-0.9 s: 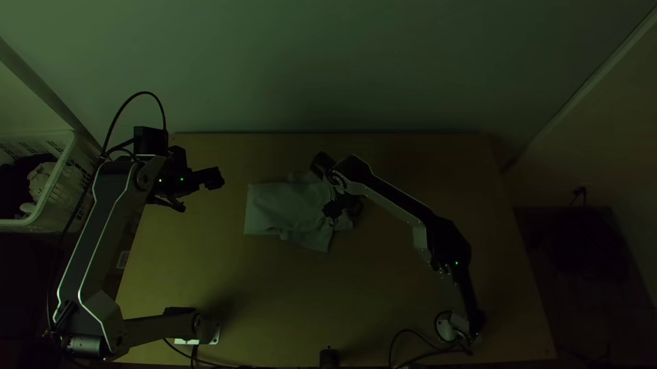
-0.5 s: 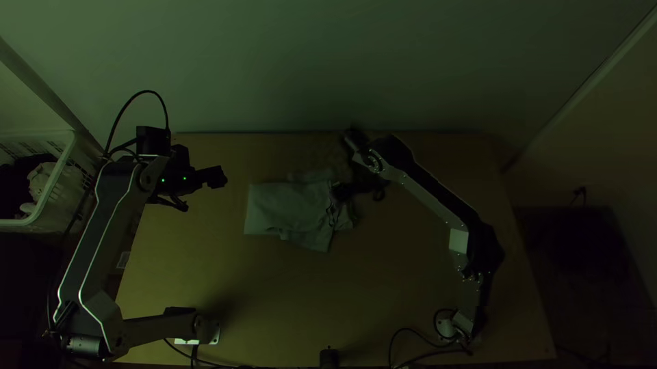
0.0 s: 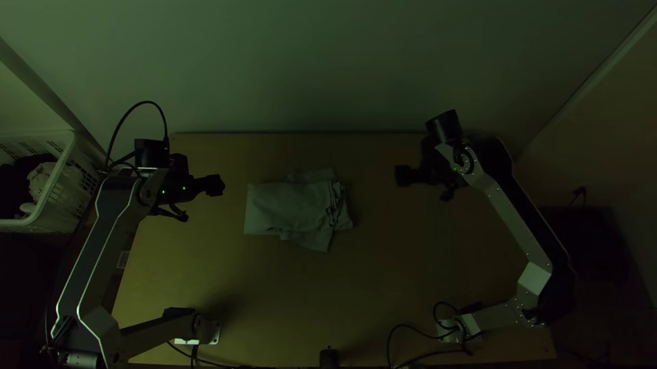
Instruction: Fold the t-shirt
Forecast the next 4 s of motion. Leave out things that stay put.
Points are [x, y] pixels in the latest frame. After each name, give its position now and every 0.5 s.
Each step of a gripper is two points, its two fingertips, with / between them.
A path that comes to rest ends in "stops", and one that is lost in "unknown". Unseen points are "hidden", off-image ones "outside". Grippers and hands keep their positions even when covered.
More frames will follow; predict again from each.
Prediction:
robot's left gripper: [196, 190]/[226, 185] [194, 183]/[224, 180] [175, 177]/[209, 178] [129, 195]/[169, 190] [125, 214]/[167, 208] [145, 212]/[183, 209] [178, 224]/[210, 223] [175, 224]/[207, 223] unknown
robot's right gripper: [393, 180]/[423, 178] [426, 182]/[458, 181] [478, 189]/[517, 187] [506, 188]/[553, 192] [496, 212]/[545, 214] [462, 212]/[502, 211] [448, 222]/[481, 222] [452, 221]/[484, 223] unknown

